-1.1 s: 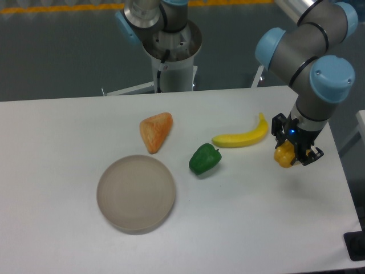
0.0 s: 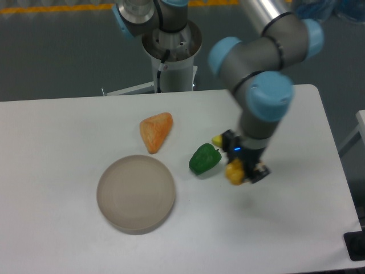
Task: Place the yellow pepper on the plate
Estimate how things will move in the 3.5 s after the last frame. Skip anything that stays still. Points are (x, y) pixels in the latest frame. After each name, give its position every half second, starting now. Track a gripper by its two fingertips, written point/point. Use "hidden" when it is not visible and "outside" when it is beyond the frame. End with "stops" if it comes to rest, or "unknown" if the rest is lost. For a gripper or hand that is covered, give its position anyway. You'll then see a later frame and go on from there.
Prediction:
yellow pepper: (238, 171) (157, 180) (139, 187) (133, 192) stops
gripper: (240, 176)/(233, 168) (154, 183)/(147, 175) (140, 196)/(128, 182) (145, 199)/(125, 175) (215, 189)/(190, 167) (273, 172)/(250, 149) (281, 173)/(259, 148) (282, 173)/(259, 149)

